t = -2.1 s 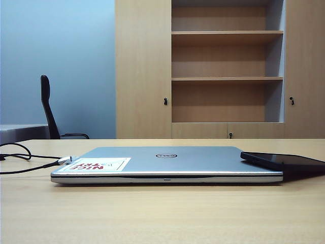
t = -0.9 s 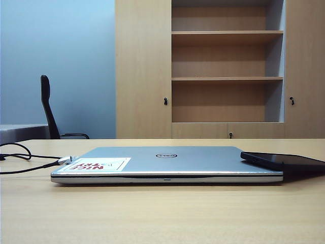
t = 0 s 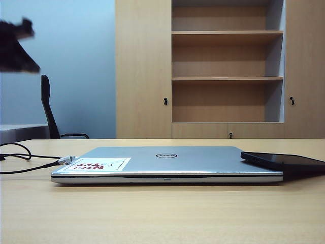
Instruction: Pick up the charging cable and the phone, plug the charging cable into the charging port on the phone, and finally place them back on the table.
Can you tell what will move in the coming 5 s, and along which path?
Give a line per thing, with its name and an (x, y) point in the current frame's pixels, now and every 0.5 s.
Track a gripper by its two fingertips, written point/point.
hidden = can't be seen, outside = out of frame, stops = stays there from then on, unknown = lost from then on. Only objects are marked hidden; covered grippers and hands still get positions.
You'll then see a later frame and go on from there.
black charging cable with silver plug: (39, 167) (39, 167) (39, 167) (39, 167) (39, 167) (39, 168) (37, 154) (36, 119) (54, 128) stops
robot's left gripper: (38, 68)/(40, 68) (48, 117)/(50, 118) (41, 126)/(51, 137) (43, 146)/(50, 160) (51, 155)/(58, 169) (54, 160)/(62, 174) (59, 169)/(61, 171) (60, 105)/(63, 104) (90, 109)/(93, 108) (90, 108)/(93, 107) (91, 106)/(94, 105)
robot's right gripper: outside outside outside outside outside outside outside outside (316, 63)/(317, 63) (293, 114)/outside (295, 141)/outside

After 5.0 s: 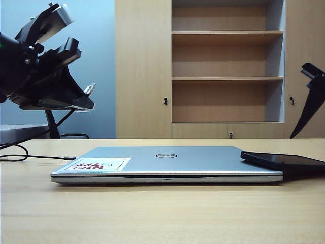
black charging cable with silver plug: (53, 127) (53, 127) (54, 125) (54, 125) (54, 125) (54, 125) (54, 125) (54, 125) (54, 125) (52, 129) (51, 135)
black smartphone: (285, 162) (285, 162) (282, 161) (281, 160) (281, 160) (281, 160) (281, 160) (277, 156) (267, 148) (281, 139) (297, 129)
robot's left gripper: (91, 106)/(94, 105) (91, 106)/(94, 105) (92, 101)/(95, 100) (92, 101)/(95, 100) (92, 101)/(95, 100) (92, 101)/(95, 100) (92, 101)/(95, 100) (92, 101)/(95, 100) (92, 101)/(95, 100) (92, 101)/(95, 101) (88, 116)/(90, 116)
robot's right gripper: (295, 141)/outside (289, 149)/(322, 179) (280, 151)/(308, 181) (283, 151)/(306, 179) (286, 154)/(306, 178) (275, 139)/(307, 179) (284, 152)/(306, 178) (291, 160)/(305, 177) (289, 150)/(292, 153) (287, 141)/(289, 144) (306, 114)/(310, 116)

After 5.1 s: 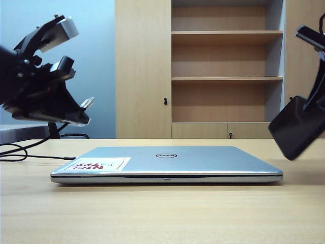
black charging cable with silver plug: (51, 136) (47, 146) (47, 151) (52, 154) (65, 174) (77, 193) (86, 196) (89, 191) (89, 189) (89, 186) (88, 185)
black smartphone: (300, 127) (307, 159) (307, 164) (286, 132) (237, 84) (218, 87) (192, 99) (158, 111) (159, 112) (162, 115) (161, 114)
robot's left gripper: (86, 121)/(88, 121) (77, 144)/(79, 144) (77, 144)/(79, 144) (77, 143)/(80, 143) (113, 150)/(116, 149) (133, 175)/(137, 173) (146, 176)/(151, 173) (153, 164)/(157, 161) (154, 162)/(158, 158) (156, 156)/(160, 152) (156, 157)/(160, 153)
robot's right gripper: (311, 112)/(315, 114) outside outside (317, 152)/(321, 153) (218, 73)/(220, 75) (210, 94)/(211, 96) (172, 105)/(174, 108) (148, 109)/(149, 112) (149, 110)/(150, 113) (150, 117)/(151, 120) (148, 116)/(150, 119)

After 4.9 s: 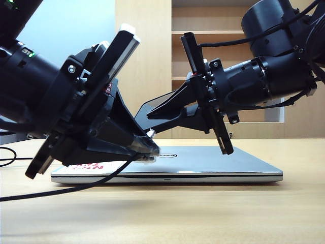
black charging cable with silver plug: (89, 186) (87, 181) (86, 178) (87, 179) (89, 184) (115, 180) (143, 186) (165, 197) (162, 195) (159, 195) (157, 195)
black smartphone: (161, 114) (161, 113) (158, 113) (158, 113) (160, 115) (214, 116) (264, 122) (299, 136) (297, 147) (297, 157) (299, 166)
robot's left gripper: (156, 156)/(159, 152) (150, 154)/(154, 150) (149, 150)/(153, 146) (153, 150)/(156, 146) (148, 146)/(164, 128) (149, 93)/(153, 88) (125, 80)/(128, 78) (119, 86)/(122, 85) (119, 86)/(122, 85) (119, 86)/(122, 85) (118, 82)/(120, 80)
robot's right gripper: (148, 116)/(150, 119) (150, 116)/(151, 119) (148, 115)/(149, 117) (148, 115)/(149, 118) (147, 116)/(148, 119) (204, 114)/(205, 116) (277, 125)/(279, 127) (295, 141)/(297, 143) (292, 157)/(294, 159) (292, 144)/(305, 152) (312, 114)/(313, 114)

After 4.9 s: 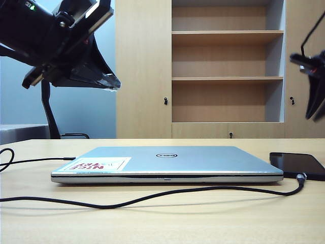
robot's left gripper: (119, 86)/(122, 84) (98, 69)/(100, 68) (69, 90)/(71, 89) (65, 106)/(68, 104) (64, 109)/(66, 109) (45, 65)/(47, 64) outside outside stops
robot's right gripper: (311, 122)/(319, 125) (310, 60)/(310, 60) outside outside outside outside outside outside outside outside outside

